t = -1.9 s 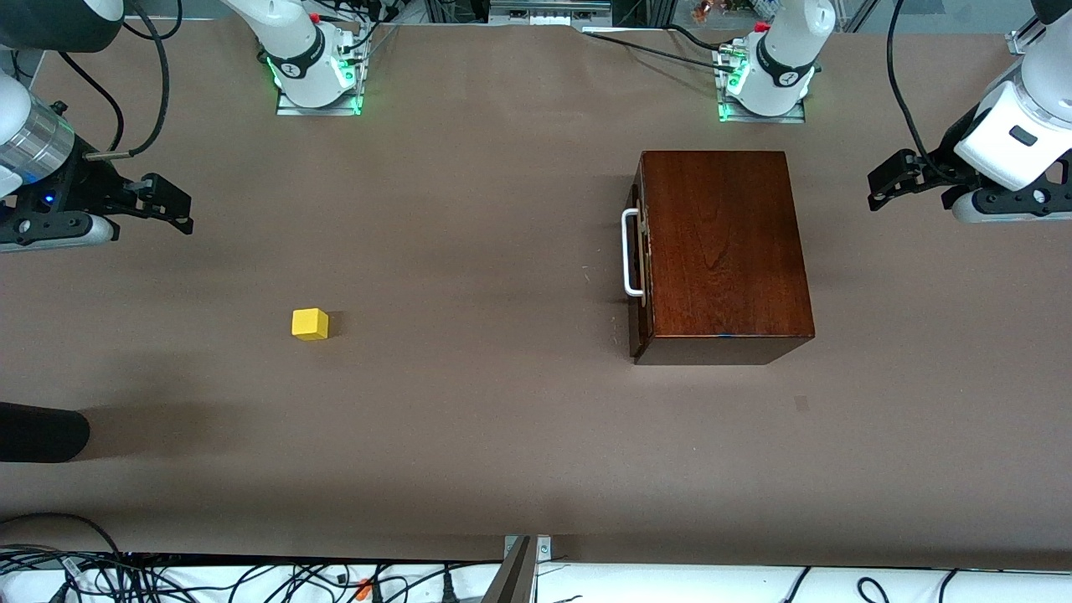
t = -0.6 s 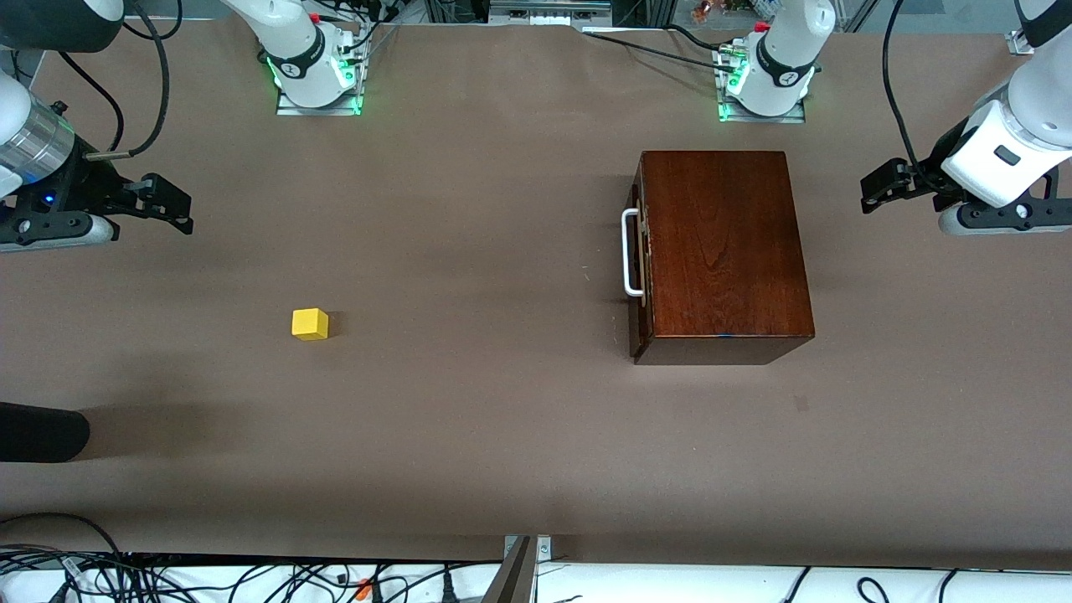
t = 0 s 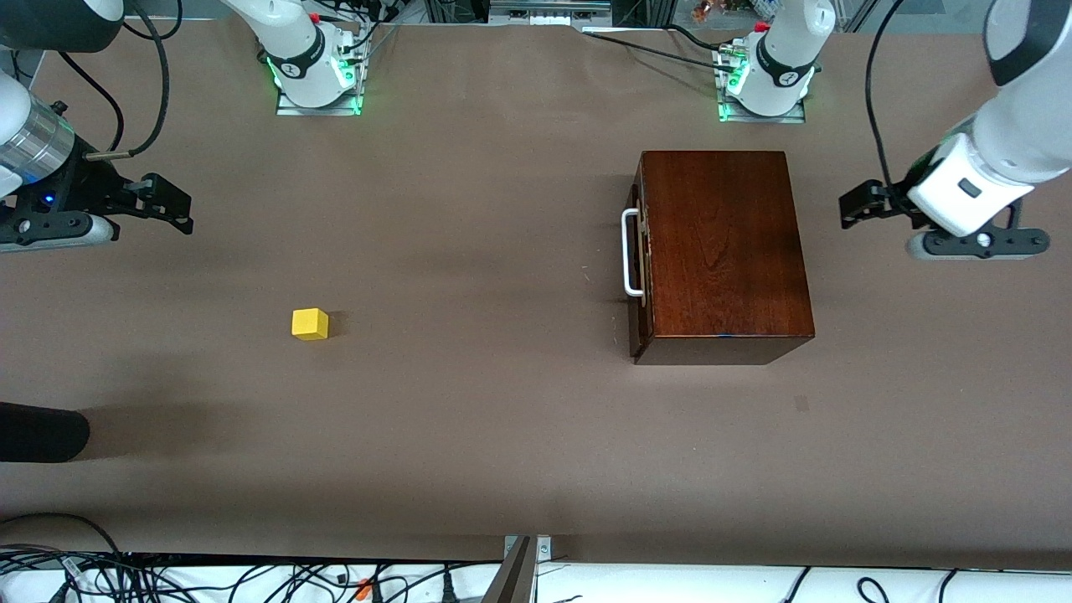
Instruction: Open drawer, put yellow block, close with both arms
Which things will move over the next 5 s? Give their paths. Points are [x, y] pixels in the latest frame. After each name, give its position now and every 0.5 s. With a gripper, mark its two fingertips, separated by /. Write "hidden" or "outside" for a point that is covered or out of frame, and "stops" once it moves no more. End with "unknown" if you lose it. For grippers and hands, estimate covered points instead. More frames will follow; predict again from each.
robot's left gripper: [844, 221]/[909, 221] [720, 216]/[782, 221] [590, 234]/[645, 236] [578, 252]/[628, 254] [580, 256]/[628, 258] [588, 262]/[635, 263] [585, 264]/[632, 266] [584, 266]/[630, 268] [572, 265]/[618, 264] [556, 266]/[602, 263] [550, 264]/[597, 262]

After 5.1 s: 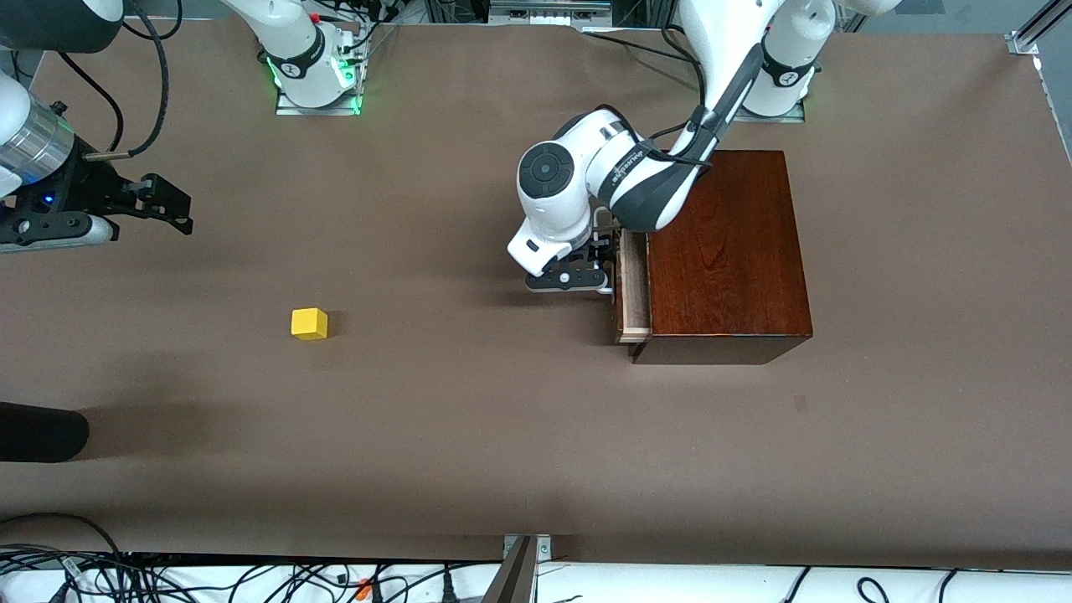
robot's left gripper: [550, 264]/[596, 262] [547, 264]/[594, 262] [538, 262]/[585, 260] [538, 261]/[586, 258] [523, 234]/[570, 231] [546, 226]/[599, 221] [684, 232]/[749, 228] [847, 229]/[916, 234] [876, 224]/[945, 225] [870, 208]/[939, 210] [866, 206]/[935, 209]
robot's right gripper: [117, 233]/[185, 228] [117, 233]/[185, 228] [117, 233]/[185, 228] [120, 236]/[187, 230] [135, 258]/[200, 252] [149, 267]/[211, 261] [195, 288]/[251, 282] [256, 324]/[304, 317] [276, 330]/[321, 325] [282, 320]/[324, 316] [291, 317]/[319, 315]

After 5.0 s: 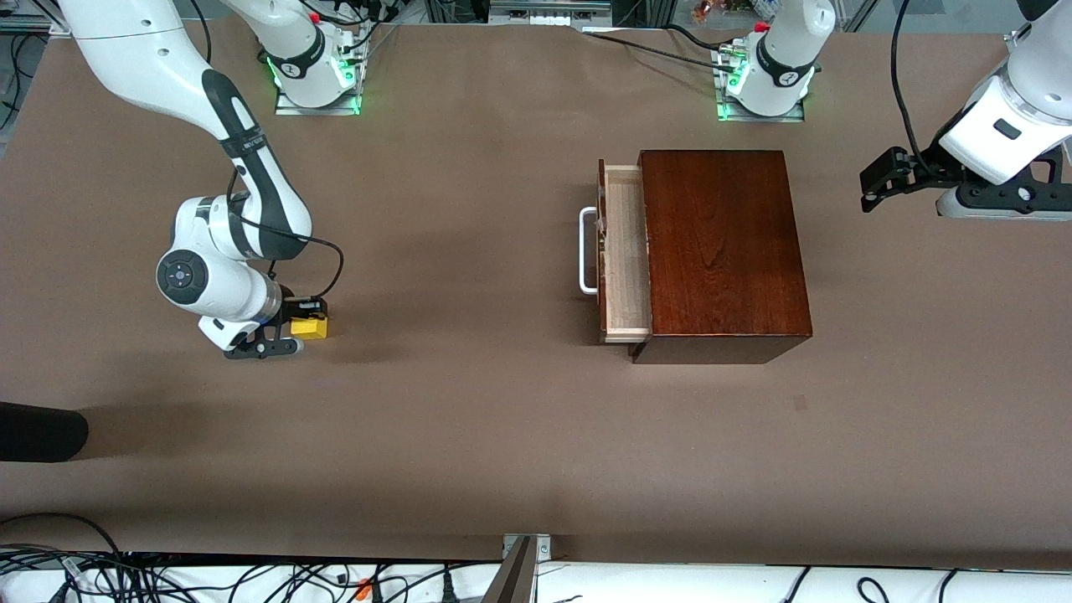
yellow block: [310, 323] [306, 332] [338, 333] [480, 279] [582, 212] [616, 203] [622, 211] [626, 213] [626, 220] stops
robot's right gripper: [291, 317]/[319, 315] [288, 326]/[314, 322] [312, 332]/[339, 319] [451, 282]/[472, 259] [572, 215]/[583, 190] [604, 211]/[611, 187] [610, 219]/[616, 196] [617, 221]/[621, 198] [617, 229]/[619, 207] stops

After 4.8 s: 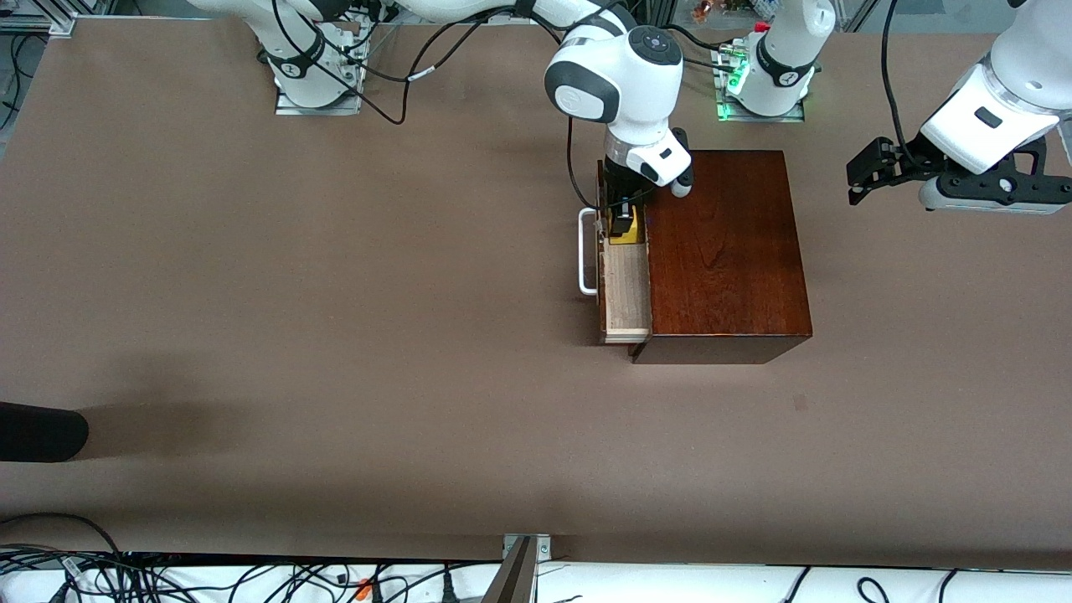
wooden drawer with white handle: [625, 253] [623, 253] [621, 253] [621, 253] [621, 253] [621, 253] [621, 253] [621, 253] [624, 253] [640, 253] [654, 253]
robot's left gripper: [854, 199]/[924, 204] [851, 193]/[920, 197] [851, 194]/[921, 198] [848, 191]/[918, 197] [770, 155]/[823, 193] [636, 136]/[664, 188] [572, 177]/[574, 228] [578, 201]/[568, 248] [590, 212]/[580, 258] [607, 209]/[599, 256] [630, 212]/[625, 259]
robot's right gripper: [615, 233]/[614, 212] [613, 239]/[611, 208] [611, 222]/[613, 183] [559, 208]/[583, 166] [352, 232]/[413, 188] [170, 215]/[244, 186] [137, 218]/[203, 201] [148, 225]/[211, 214] [116, 215]/[185, 206] stops

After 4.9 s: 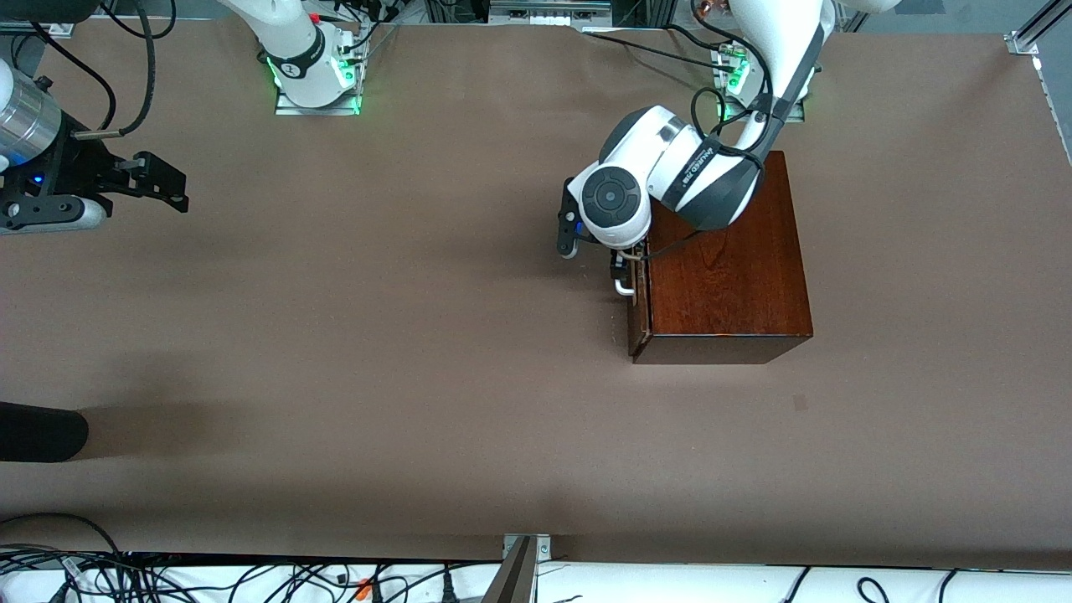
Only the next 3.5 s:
robot's left gripper: [628, 212]/[623, 259] [631, 212]/[626, 259] [633, 208]/[630, 257] [644, 175]/[671, 224] [751, 172]/[810, 204] [877, 223]/[945, 233] [885, 207]/[951, 208] [880, 205]/[946, 206]

